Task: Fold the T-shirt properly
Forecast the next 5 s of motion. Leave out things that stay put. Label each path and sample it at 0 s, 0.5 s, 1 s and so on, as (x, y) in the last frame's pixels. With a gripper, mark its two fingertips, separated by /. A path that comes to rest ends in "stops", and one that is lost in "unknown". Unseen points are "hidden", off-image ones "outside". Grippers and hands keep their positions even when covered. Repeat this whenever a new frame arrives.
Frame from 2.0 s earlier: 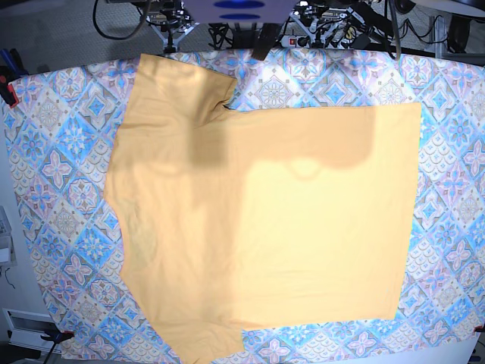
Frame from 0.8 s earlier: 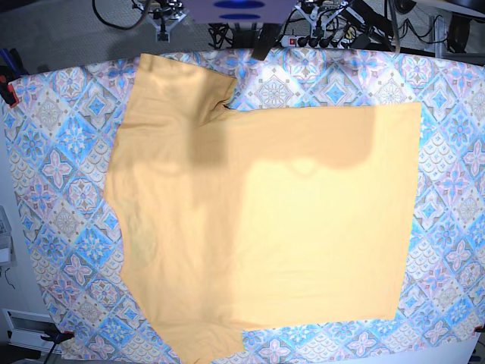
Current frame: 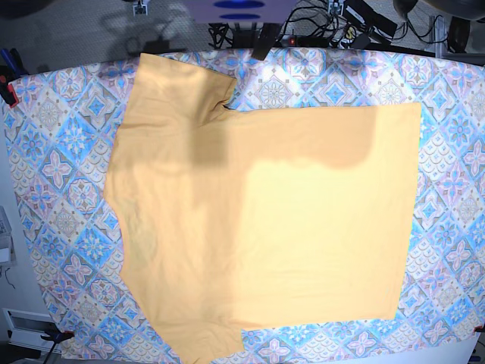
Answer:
robot's left gripper: outside outside outside outside (336, 8)/(335, 8) (351, 33)/(351, 33) (374, 63)/(373, 64) (387, 94)/(387, 94) (388, 94)/(386, 100) (400, 95)/(400, 102) (398, 104)/(398, 112)
robot's right gripper: outside outside outside (125, 0)/(125, 0) (112, 20)/(112, 20) (105, 36)/(105, 36) (104, 50)/(104, 50) (104, 53)/(104, 53) (104, 54)/(104, 54) (104, 58)/(104, 58) (104, 58)/(103, 58)

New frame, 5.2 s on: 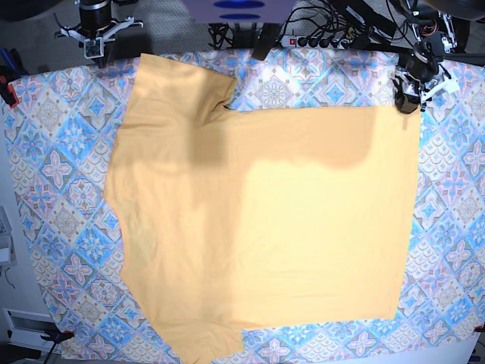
robot's left gripper: (396, 102)/(396, 110) (389, 95)/(390, 102) (390, 108)/(390, 116) (389, 109)/(389, 109) (387, 101)/(387, 101) stops
robot's right gripper: (103, 60)/(103, 60) (104, 59)/(104, 59) (104, 59)/(104, 59) (97, 60)/(97, 60) (116, 64)/(112, 65) (149, 48)/(138, 52) (148, 48)/(136, 52) (145, 51)/(133, 53) (140, 60)/(129, 60) (151, 63)/(140, 63) (148, 72)/(137, 72)

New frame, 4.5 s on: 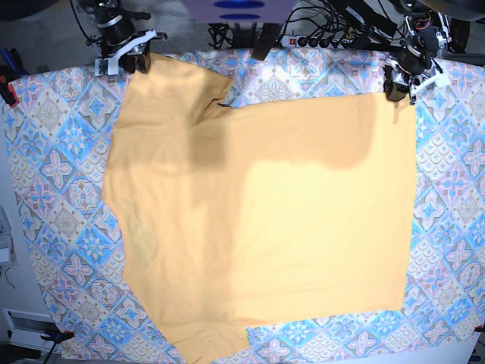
yellow T-shirt: (255, 206) (255, 206) (255, 206) (255, 207) (255, 204) (256, 195) (257, 202) (257, 209) (260, 223) (261, 228) (261, 229)
robot's left gripper: (387, 101)/(387, 101) (387, 101)/(387, 101) (387, 104)/(387, 104) (386, 104)/(386, 104) (386, 99)/(386, 99) (379, 75)/(379, 76) (386, 76)/(386, 76) (392, 115)/(392, 115) (407, 167)/(407, 167) (406, 189)/(406, 189) (402, 184)/(402, 184)
robot's right gripper: (151, 63)/(140, 63) (148, 72)/(137, 72) (153, 67)/(142, 67) (179, 61)/(179, 61) (151, 68)/(150, 68) (140, 53)/(139, 53) (133, 65)/(132, 65) (134, 111)/(133, 111) (130, 171)/(129, 171) (141, 198)/(140, 198) (163, 218)/(162, 218)

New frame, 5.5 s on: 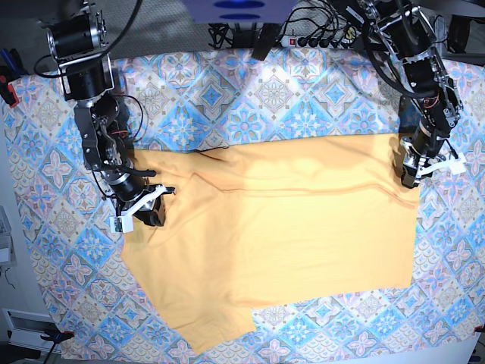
robot's left gripper: (402, 182)/(401, 187) (398, 169)/(395, 173) (382, 129)/(381, 134) (384, 128)/(384, 133) (391, 130)/(392, 147) (394, 142)/(395, 160) (395, 149)/(395, 152) stops
robot's right gripper: (165, 215)/(159, 215) (153, 181)/(147, 181) (137, 158)/(131, 158) (138, 158)/(133, 158) (138, 157)/(132, 158) (138, 159)/(133, 159) (139, 158)/(133, 158) (127, 156)/(121, 155) (119, 143)/(111, 140) (125, 149)/(117, 144) (131, 163)/(123, 158)

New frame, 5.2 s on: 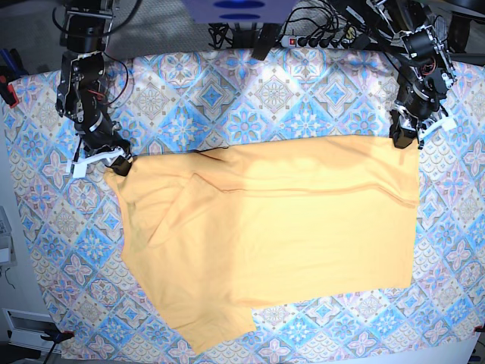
yellow T-shirt: (261, 229) (259, 227) (249, 218) (239, 201) (235, 189) (227, 177) (227, 167) (227, 165) (228, 161) (227, 157) (226, 156)
robot's left gripper: (394, 149)/(394, 149) (394, 148)/(394, 149) (390, 137)/(390, 137) (385, 115)/(385, 116) (380, 103)/(380, 104) (369, 87)/(368, 87) (368, 74)/(368, 75) (369, 71)/(369, 71) (368, 64)/(368, 64) (368, 61)/(368, 62) (367, 58)/(367, 67)
robot's right gripper: (132, 165)/(124, 160) (129, 161)/(128, 161) (112, 137)/(112, 137) (96, 120)/(96, 119) (94, 102)/(93, 101) (82, 91)/(82, 90) (82, 83)/(81, 82) (82, 79)/(82, 79) (82, 76)/(82, 76) (83, 72)/(82, 72) (79, 71)/(75, 69)

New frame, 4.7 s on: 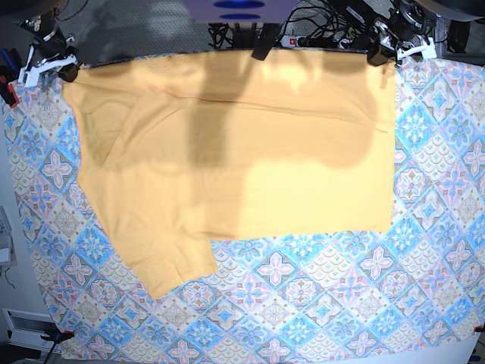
robot's left gripper: (368, 61)/(368, 62) (365, 56)/(365, 65) (360, 39)/(359, 48) (364, 39)/(365, 48) (366, 55)/(365, 64) (380, 97)/(378, 105) (419, 166)/(415, 174) (413, 210)/(407, 219) (400, 204)/(394, 213) (388, 193)/(382, 202) (371, 192)/(364, 198)
robot's right gripper: (78, 72)/(76, 71) (80, 67)/(77, 65) (76, 64)/(71, 60) (68, 61)/(64, 57) (60, 70)/(56, 66) (52, 105)/(46, 102) (96, 147)/(89, 145) (103, 173)/(95, 172) (102, 178)/(95, 177) stops

